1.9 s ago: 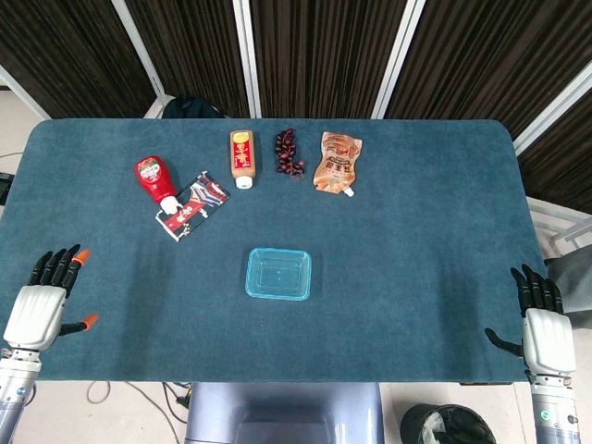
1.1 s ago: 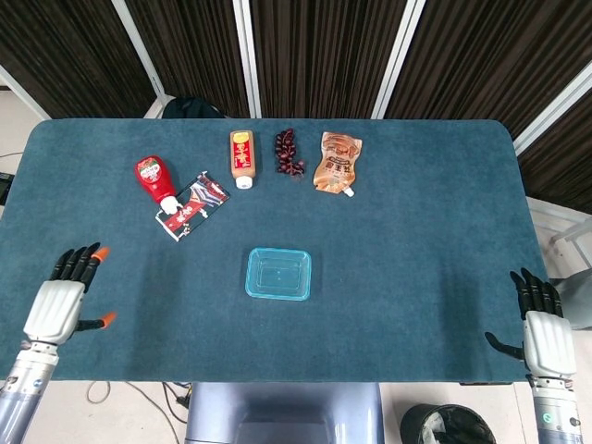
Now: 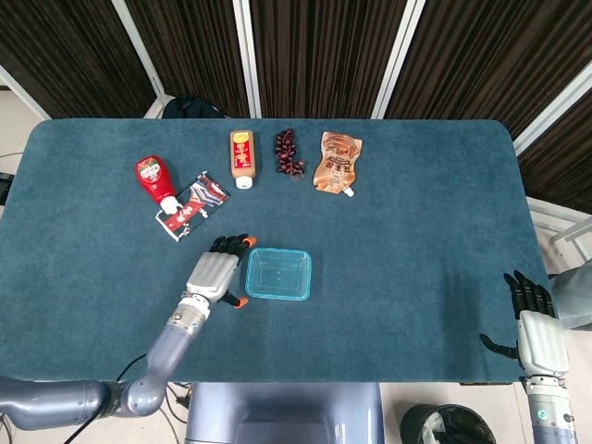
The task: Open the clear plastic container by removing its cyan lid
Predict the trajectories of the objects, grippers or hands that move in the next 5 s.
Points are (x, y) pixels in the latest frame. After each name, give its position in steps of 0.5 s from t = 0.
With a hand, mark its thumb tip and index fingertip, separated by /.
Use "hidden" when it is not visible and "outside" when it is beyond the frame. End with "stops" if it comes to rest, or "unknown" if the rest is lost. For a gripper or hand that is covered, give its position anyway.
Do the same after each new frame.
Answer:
clear plastic container: (278, 275) (282, 272) (285, 270) (297, 271) (305, 277) (314, 286) (318, 289) (321, 292) stops
cyan lid: (278, 274) (282, 271) (285, 270) (297, 270) (305, 277) (314, 285) (318, 288) (321, 291) stops
left robot hand: (247, 300)/(255, 240) (272, 300)/(282, 240) (281, 297)/(289, 237) (286, 295)/(308, 238) (289, 300)/(322, 247) (297, 308)/(330, 256) (301, 310)/(336, 260) (304, 313)/(339, 263) (306, 315)/(343, 267) stops
right robot hand: (480, 335)/(505, 274) (479, 336)/(504, 275) (479, 336)/(503, 275) (477, 334)/(502, 273) (441, 331)/(455, 269) (386, 332)/(392, 270) (361, 332)/(368, 270) (350, 330)/(360, 268) (344, 331)/(357, 270) stops

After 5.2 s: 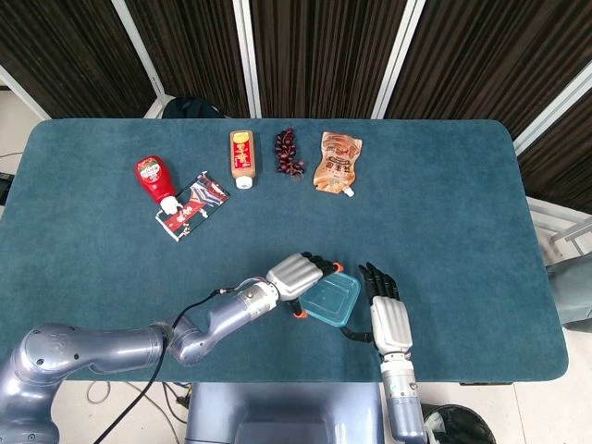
clear plastic container: (324, 293) (323, 292) (323, 291) (323, 293) (326, 299) (329, 300) (329, 299) (327, 299) (323, 303) stops
cyan lid: (324, 292) (323, 291) (323, 290) (325, 289) (329, 293) (333, 292) (334, 290) (332, 288) (332, 281) (337, 277) (374, 260)
left robot hand: (305, 314)/(341, 267) (304, 313)/(340, 267) (305, 312)/(340, 267) (306, 313)/(341, 267) (309, 319)/(346, 273) (310, 318)/(349, 268) (308, 313)/(347, 264) (299, 307)/(337, 259) (288, 303)/(327, 257) (288, 296)/(327, 246) (283, 279)/(317, 225)
right robot hand: (341, 327)/(359, 265) (340, 325)/(361, 265) (337, 324)/(362, 264) (338, 321)/(366, 261) (342, 319)/(370, 255) (350, 317)/(370, 254) (349, 315)/(364, 256) (338, 306)/(351, 272) (346, 294)/(347, 284) (354, 286)/(355, 277) (381, 263)/(385, 253)

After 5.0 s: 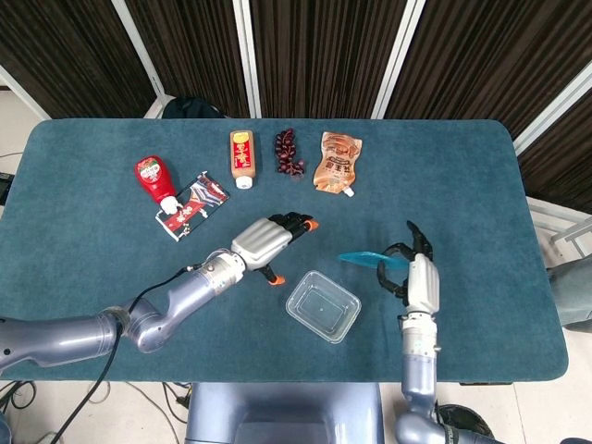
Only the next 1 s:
cyan lid: (374, 260) (413, 254) (418, 243)
left robot hand: (283, 279)/(317, 225) (259, 269)/(286, 208) (217, 270)/(237, 206)
right robot hand: (381, 263)/(385, 253) (421, 255)/(423, 245) (442, 255)/(462, 223)

